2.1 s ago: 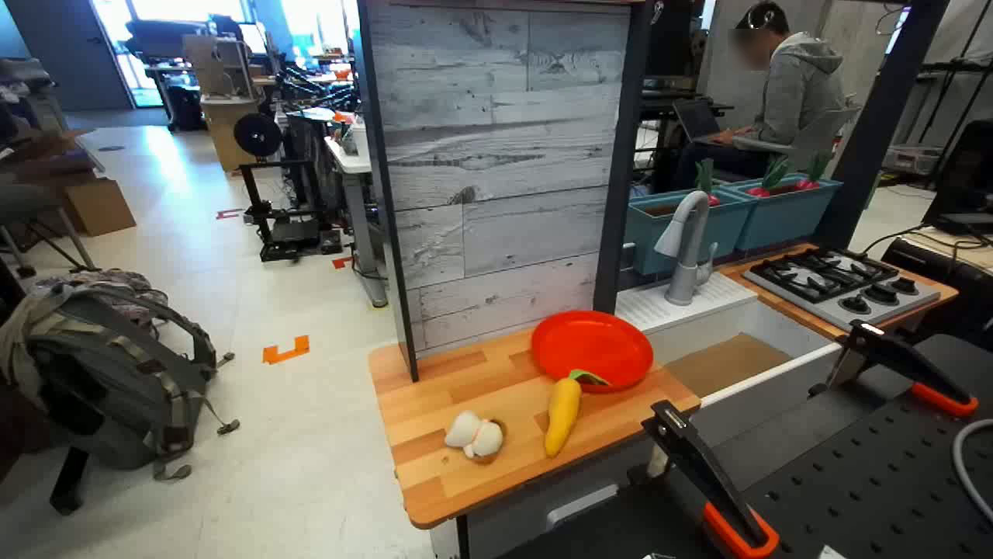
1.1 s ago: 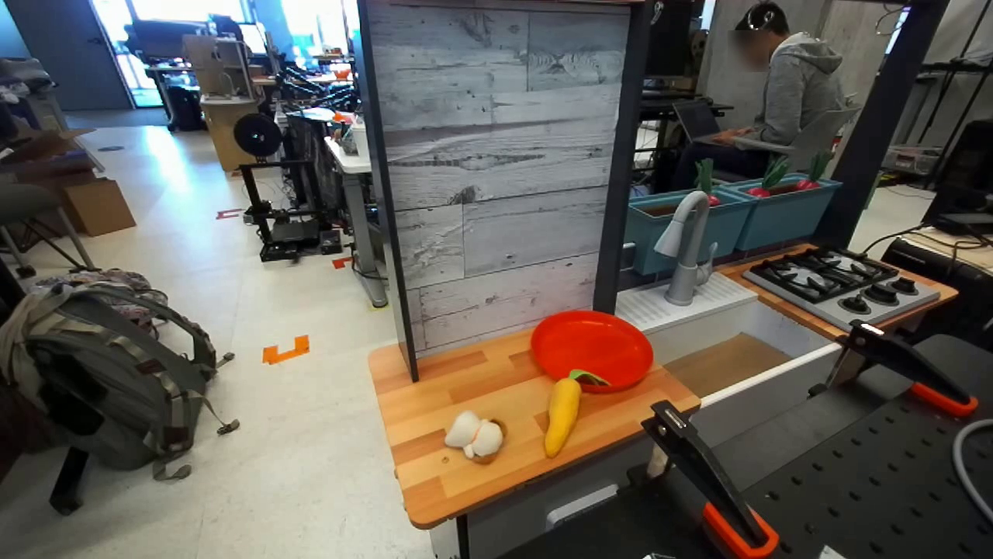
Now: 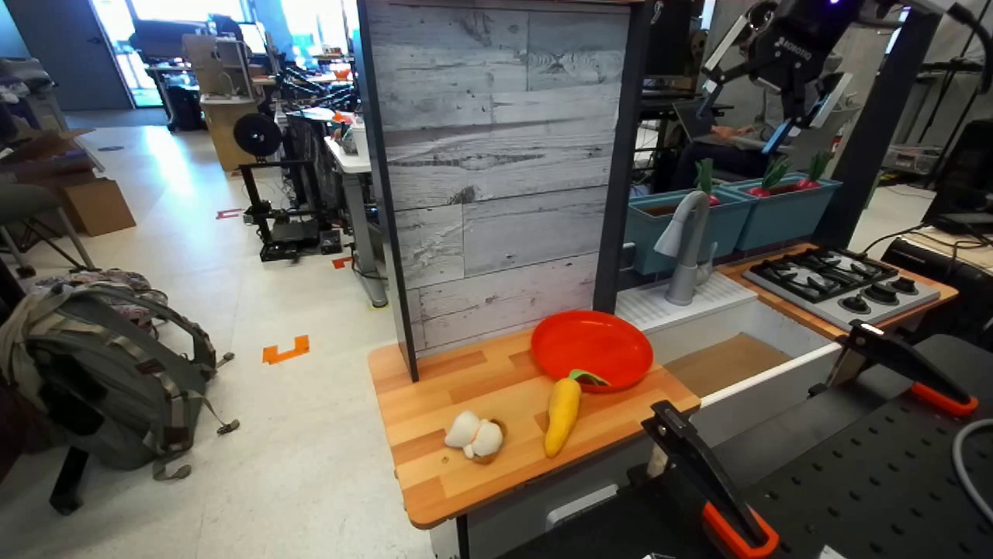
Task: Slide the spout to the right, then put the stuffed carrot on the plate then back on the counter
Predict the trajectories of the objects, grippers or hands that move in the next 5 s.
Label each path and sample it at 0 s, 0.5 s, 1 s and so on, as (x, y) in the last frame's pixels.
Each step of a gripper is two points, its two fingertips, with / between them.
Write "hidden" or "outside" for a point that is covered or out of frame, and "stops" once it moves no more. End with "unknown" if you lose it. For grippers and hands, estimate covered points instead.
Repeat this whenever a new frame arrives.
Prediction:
gripper: (765, 155)/(703, 123) (738, 183)/(681, 155) (723, 212)/(667, 185) (717, 224)/(663, 198) (705, 227)/(655, 202) (687, 230)/(665, 219) (695, 231)/(680, 226) (719, 233)/(703, 229) (728, 232)/(712, 229) (731, 231)/(715, 229) (759, 233)/(715, 228)

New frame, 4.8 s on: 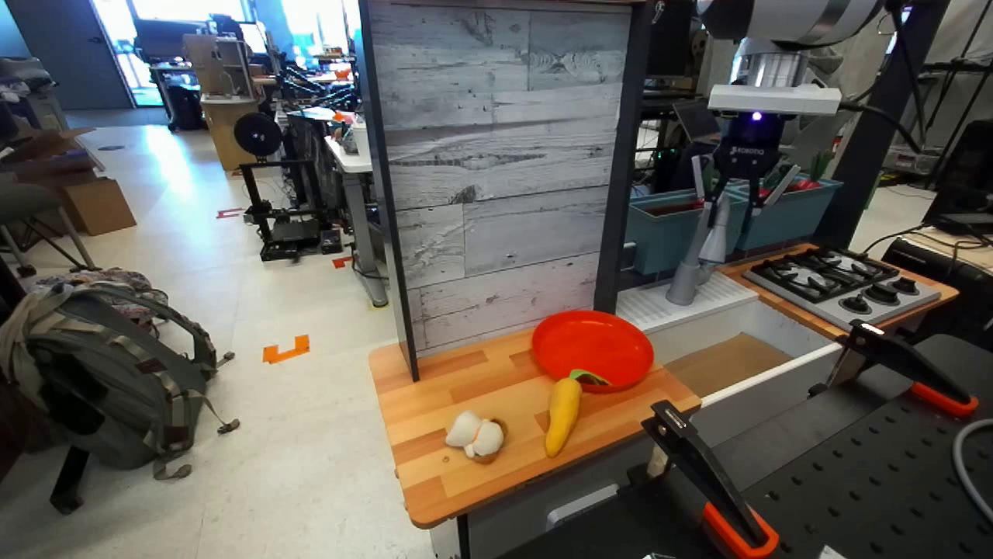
gripper: (744, 232)/(714, 228) (780, 231)/(715, 227) (782, 232)/(719, 228) (793, 217)/(734, 212) (814, 206)/(758, 199) (766, 231)/(714, 225) (711, 293)/(657, 293) (644, 341)/(584, 336) (638, 350)/(579, 344) (634, 352)/(574, 344) (620, 378)/(557, 373)

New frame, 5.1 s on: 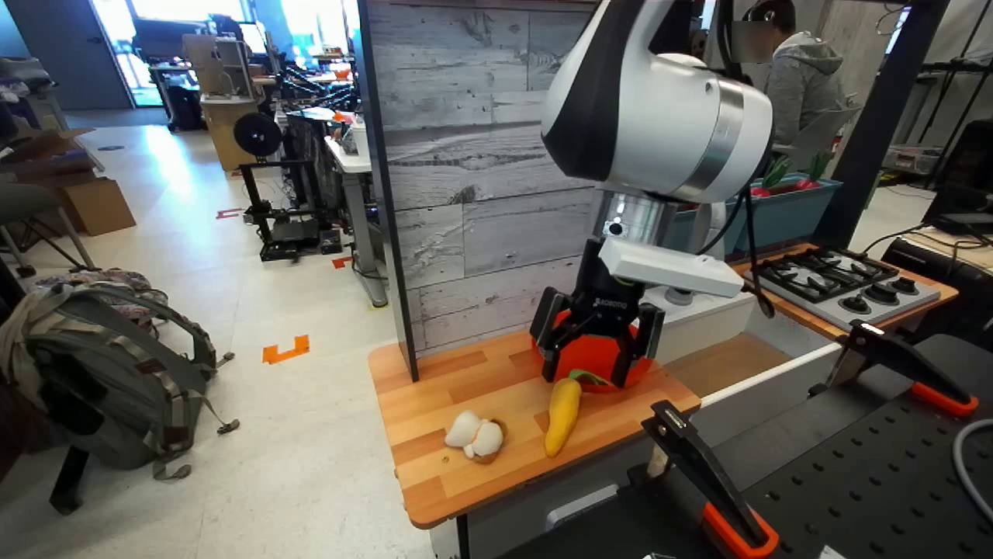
stuffed carrot: (565, 410) (565, 410) (564, 410) (561, 406) (569, 377) (589, 330) (594, 334) (593, 346) stops
gripper: (614, 386)/(551, 382) (589, 410)/(525, 408) (577, 418)/(550, 419) (563, 418)/(559, 418) (573, 388)/(569, 388) (595, 338)/(591, 338) (598, 348)/(595, 348) (598, 361)/(583, 358) (616, 353)/(568, 346) (634, 337)/(570, 327) (638, 330)/(575, 318)

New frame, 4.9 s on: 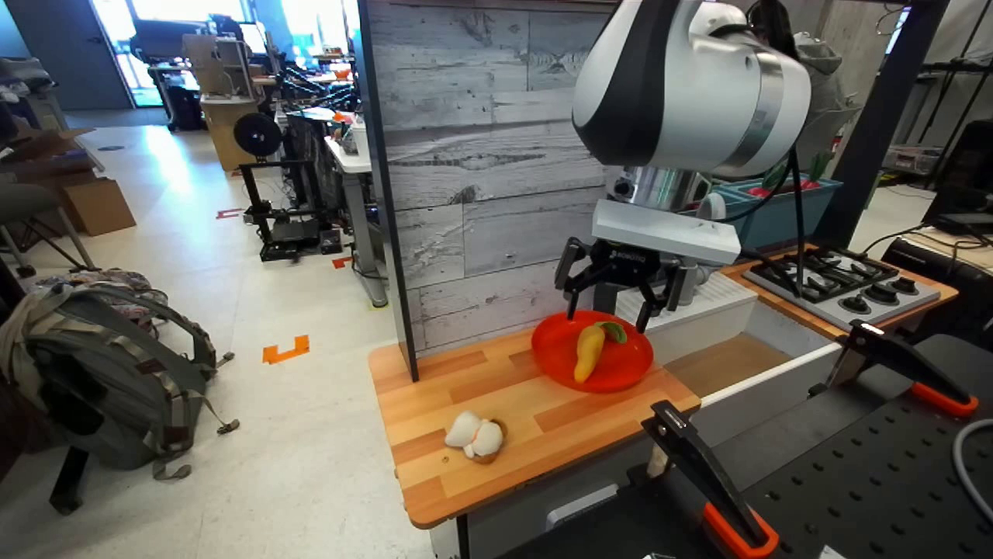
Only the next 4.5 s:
stuffed carrot: (591, 349) (591, 349) (591, 349) (585, 346) (580, 341) (563, 338) (517, 344) (491, 359) (492, 369) (493, 377)
gripper: (636, 330)/(572, 318) (641, 341)/(579, 330) (624, 363)/(565, 354) (592, 370)/(562, 365) (584, 365)/(577, 364) (567, 352)/(561, 352) (509, 365)/(502, 365) (492, 377)/(486, 377) (505, 380)/(484, 380) (519, 377)/(464, 378)

